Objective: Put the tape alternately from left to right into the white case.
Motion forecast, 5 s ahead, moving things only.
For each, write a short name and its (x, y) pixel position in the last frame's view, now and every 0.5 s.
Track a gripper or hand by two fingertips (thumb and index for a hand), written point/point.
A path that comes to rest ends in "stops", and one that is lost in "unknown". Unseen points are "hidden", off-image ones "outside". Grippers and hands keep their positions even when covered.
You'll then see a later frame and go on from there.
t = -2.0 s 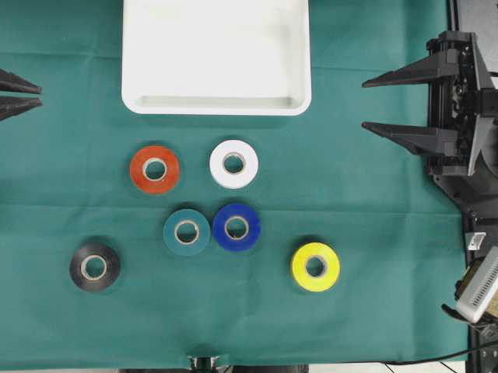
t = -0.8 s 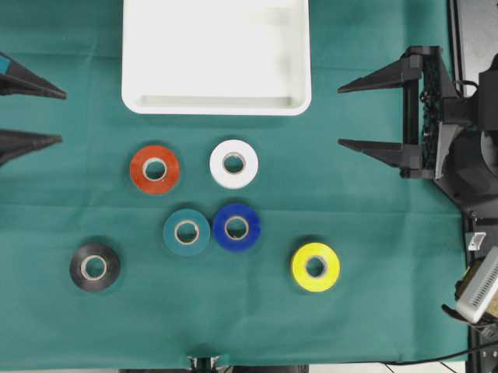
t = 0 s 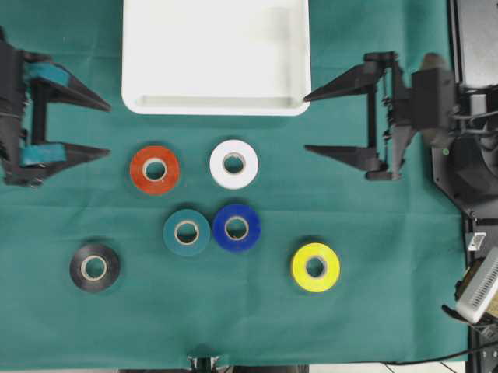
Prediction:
robot's left gripper: (109, 103)/(107, 159) (139, 114)/(139, 166) (144, 117)/(145, 169) (144, 117)/(146, 168) (144, 118)/(145, 169) (144, 117)/(145, 168) (140, 119)/(142, 169) (137, 120)/(138, 170) stops
robot's right gripper: (310, 152)/(310, 96) (274, 159)/(275, 106) (267, 161)/(268, 110) (268, 173)/(267, 122) (278, 218)/(268, 166) (278, 233)/(267, 182) (263, 258)/(251, 210) (253, 263)/(242, 216) (245, 266)/(235, 220) (240, 255)/(237, 233) (239, 245)/(238, 239)

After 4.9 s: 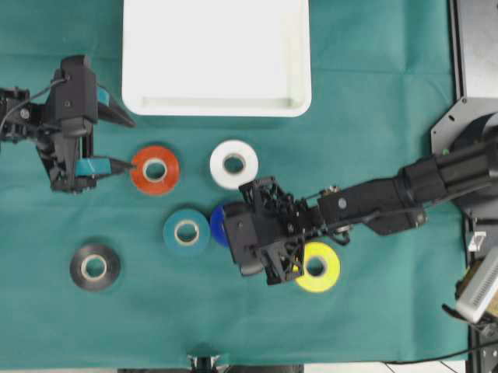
blue tape roll: (234, 226) (233, 239) (235, 242) (226, 192) (224, 122) (230, 85) (227, 67) (224, 67) (226, 71) stops
robot's right gripper: (240, 245)/(238, 238) (240, 261)/(239, 254) (242, 266)/(240, 259) (230, 214)/(230, 207) (225, 142)/(225, 136) (229, 99)/(230, 93) (224, 87)/(225, 81) (220, 92)/(224, 76) (218, 107)/(228, 62) (221, 126)/(228, 78) (239, 172)/(238, 123)

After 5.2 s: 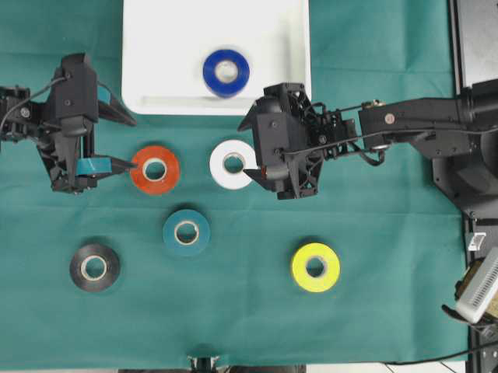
red tape roll: (155, 169) (155, 169) (155, 169) (155, 169) (155, 169) (155, 169) (155, 169) (155, 169) (154, 152) (155, 113) (155, 71)
robot's left gripper: (136, 120)/(137, 170) (139, 129)/(138, 179) (151, 152)/(147, 201) (157, 158)/(152, 205) (163, 167)/(159, 212) (162, 178)/(160, 199) (161, 181)/(160, 196) (157, 183)/(155, 197) (157, 176)/(155, 190) (159, 140)/(158, 155) (160, 69)/(161, 84)

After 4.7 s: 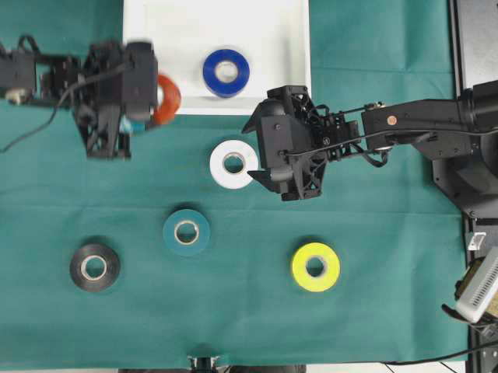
red tape roll: (156, 99) (155, 55) (161, 34) (170, 33) (173, 34) stops
robot's left gripper: (161, 110)/(160, 125) (160, 59)/(162, 74) (169, 35)/(170, 50) (176, 33)/(177, 48) (173, 14)/(179, 64) (172, 17)/(177, 67) (165, 61)/(162, 114) (144, 100)/(142, 152) (141, 107)/(139, 159) stops
robot's right gripper: (250, 178)/(248, 129) (248, 179)/(246, 130) (247, 179)/(245, 130) (247, 179)/(245, 130) (248, 179)/(246, 130) (249, 180)/(247, 131) (249, 180)/(247, 131) (249, 180)/(247, 131) (249, 180)/(246, 131) (251, 186)/(247, 137) (270, 222)/(260, 173)

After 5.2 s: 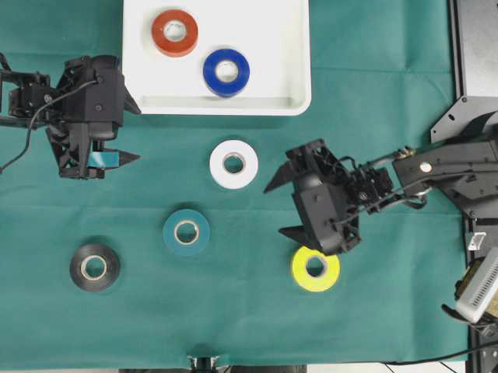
yellow tape roll: (315, 267) (315, 267) (315, 267) (315, 267) (315, 267) (314, 267) (310, 264) (301, 247) (280, 197) (256, 138) (238, 75)
robot's right gripper: (283, 237)/(270, 189) (311, 266)/(291, 220) (321, 275)/(299, 230) (321, 272)/(302, 229) (314, 276)/(295, 234) (306, 259)/(303, 254) (305, 261)/(302, 255) (300, 246)/(298, 240) (276, 188)/(275, 182) (255, 129)/(255, 123) (240, 63)/(241, 57)

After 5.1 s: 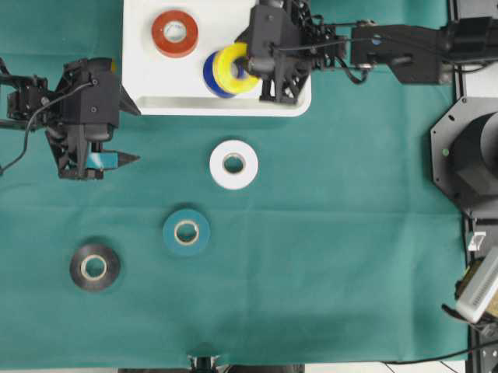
yellow tape roll: (237, 68) (226, 31) (228, 16) (224, 24) stops
human hand: outside outside (317, 367)/(308, 358) (315, 351)/(321, 353) outside outside outside outside outside outside outside
robot's left gripper: (141, 108)/(139, 160) (140, 108)/(138, 160) (140, 109)/(138, 160) (140, 109)/(138, 160) (140, 109)/(138, 160) (140, 109)/(138, 160) (140, 108)/(138, 160) (140, 108)/(138, 160) (152, 129)/(146, 182) (173, 169)/(175, 219) (174, 178)/(186, 223)
robot's right gripper: (239, 57)/(240, 51) (227, 16)/(229, 10) outside (226, 11)/outside (226, 21)/outside (235, 64)/(246, 18) (249, 122)/(251, 73) (260, 152)/(257, 104) (260, 152)/(257, 104) (263, 153)/(260, 105) (267, 154)/(264, 107)

